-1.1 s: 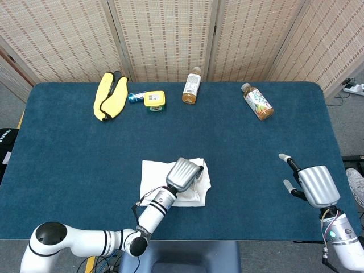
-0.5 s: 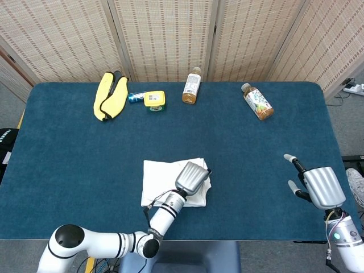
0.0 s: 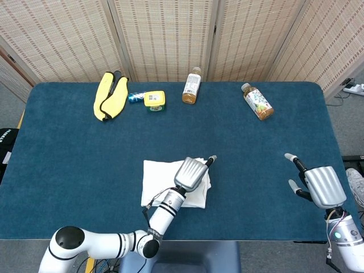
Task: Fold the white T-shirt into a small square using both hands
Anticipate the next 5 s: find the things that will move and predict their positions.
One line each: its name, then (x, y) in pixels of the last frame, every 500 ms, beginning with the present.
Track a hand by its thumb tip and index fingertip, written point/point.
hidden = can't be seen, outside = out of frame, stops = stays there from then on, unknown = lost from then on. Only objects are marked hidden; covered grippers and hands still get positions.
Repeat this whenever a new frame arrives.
left robot hand: (201, 177)/(215, 157) (194, 185)/(208, 169) (189, 184)/(201, 169) (187, 183)/(198, 170) (186, 186)/(196, 175) (187, 181)/(194, 173) (188, 177)/(194, 169) (187, 181)/(192, 176) (188, 179)/(190, 178) (190, 174)/(193, 170) (192, 168)/(199, 155)

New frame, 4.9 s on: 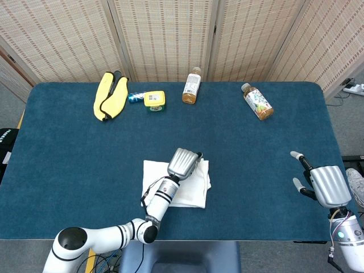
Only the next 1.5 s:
left robot hand: (193, 169)/(198, 160) (188, 164)/(200, 135) (166, 163)/(176, 130) (139, 164)/(148, 129)
right robot hand: (295, 179)/(291, 152) (297, 179)/(294, 152) (301, 178)/(298, 151) (304, 178)/(302, 151)

